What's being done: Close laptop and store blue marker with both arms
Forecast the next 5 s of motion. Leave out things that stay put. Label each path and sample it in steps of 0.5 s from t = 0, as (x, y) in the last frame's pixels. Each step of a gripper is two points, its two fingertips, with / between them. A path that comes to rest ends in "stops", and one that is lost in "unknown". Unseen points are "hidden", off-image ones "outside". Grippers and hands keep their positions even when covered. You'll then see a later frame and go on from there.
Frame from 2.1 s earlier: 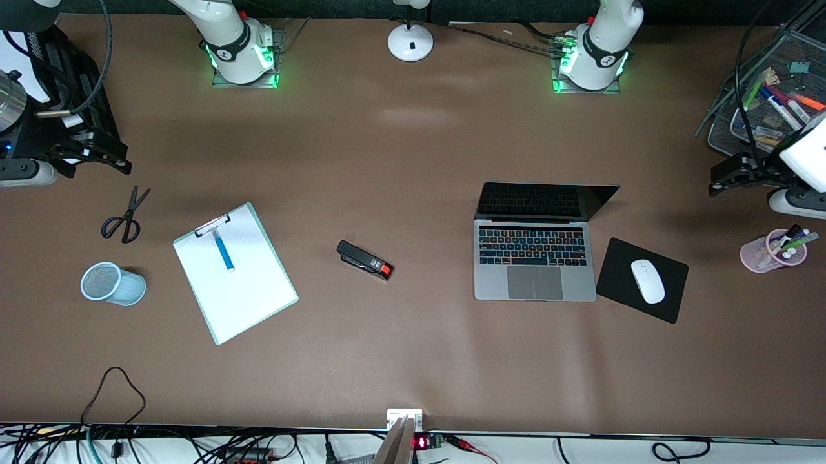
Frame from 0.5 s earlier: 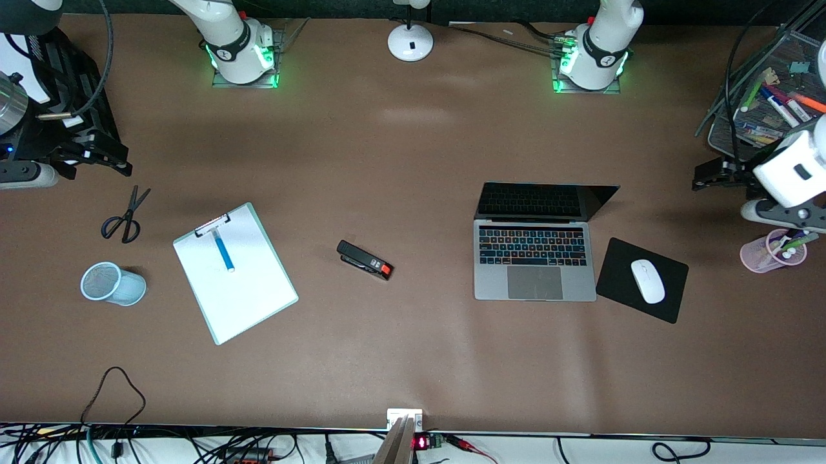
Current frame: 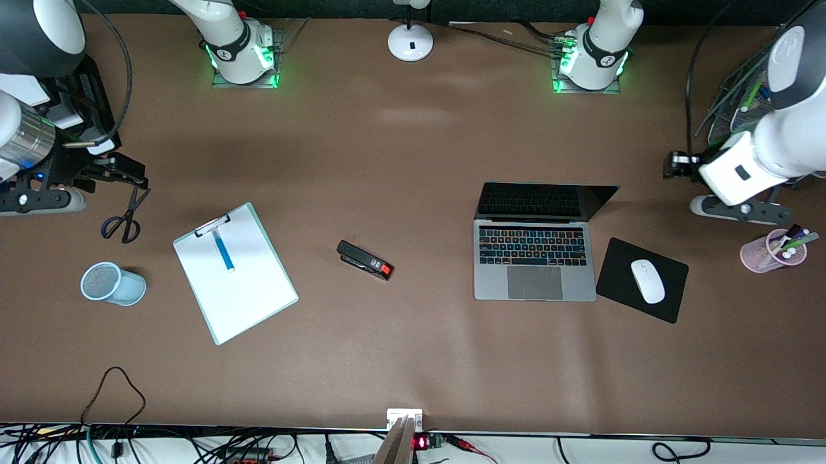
silver laptop: (538, 242) (538, 242) (538, 242) (538, 244) (537, 252) (536, 259) stops
robot's left gripper: (663, 175)/(691, 179) (616, 160)/(617, 160) (563, 169)/(563, 169) (547, 186)/(547, 186) (548, 208)/(549, 208) (542, 231)/(543, 232) (544, 255)/(544, 255) (544, 268)/(544, 268) (539, 279)/(539, 279) stops
robot's right gripper: (95, 188)/(143, 185) (120, 205)/(164, 202) (146, 236)/(187, 223) (165, 257)/(198, 242) (186, 261)/(212, 247) (205, 269)/(226, 254) (213, 271)/(230, 258) (216, 272)/(232, 260) (219, 272)/(234, 261) stops

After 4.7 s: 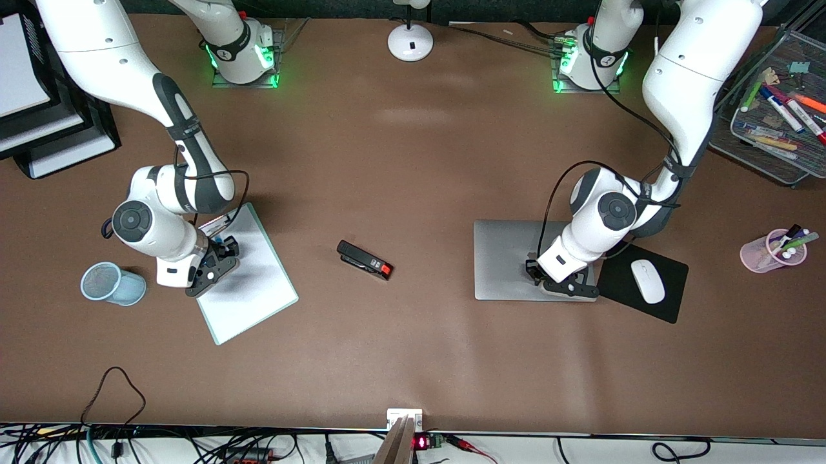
blue marker: (223, 250) (223, 250) (223, 251) (220, 254) (207, 259) (173, 259) (122, 263) (92, 270) (76, 276) (73, 275) (82, 275)
robot's left gripper: (535, 284)/(536, 284) (539, 289)/(540, 289) (571, 268)/(572, 268) (611, 232)/(614, 232) (626, 214)/(663, 217) (652, 208)/(704, 209) (678, 204)/(729, 201) (691, 185)/(740, 181) (686, 171)/(737, 173) (682, 169)/(733, 173) (679, 169)/(730, 173)
robot's right gripper: (222, 271)/(234, 262) (223, 271)/(234, 263) (224, 270)/(234, 263) (222, 277)/(228, 273) (209, 278)/(215, 274) (183, 275)/(188, 270) (136, 270)/(140, 263) (104, 277)/(108, 269) (94, 286)/(98, 278) (89, 286)/(94, 279) (97, 283)/(101, 276)

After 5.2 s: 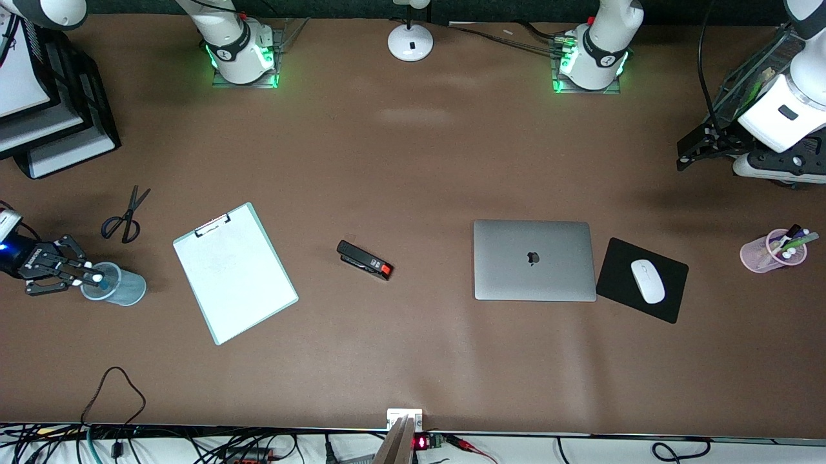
blue marker: (89, 275) (100, 276) (104, 276) (108, 277) stops
robot's right gripper: (102, 283)/(106, 276) (104, 282)/(109, 272) (87, 292)/(106, 256) (98, 288)/(113, 250) (91, 289)/(107, 251) (97, 280)/(120, 245) (106, 258)/(136, 225) (113, 231)/(150, 206) (101, 195)/(150, 182) (65, 159)/(121, 152) (46, 160)/(104, 156)

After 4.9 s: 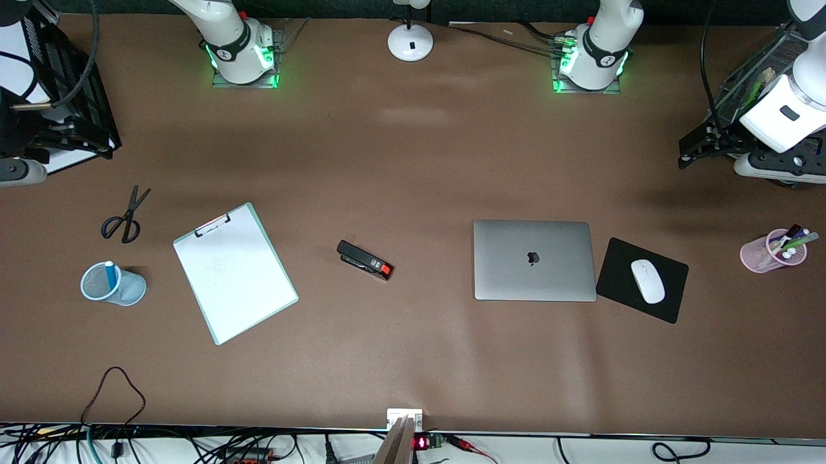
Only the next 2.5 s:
robot's right gripper: (50, 159)/(108, 154) (47, 172)/(103, 169) (62, 159)/(116, 156) (63, 154)/(117, 151) (56, 142)/(111, 139) (55, 135)/(109, 135)

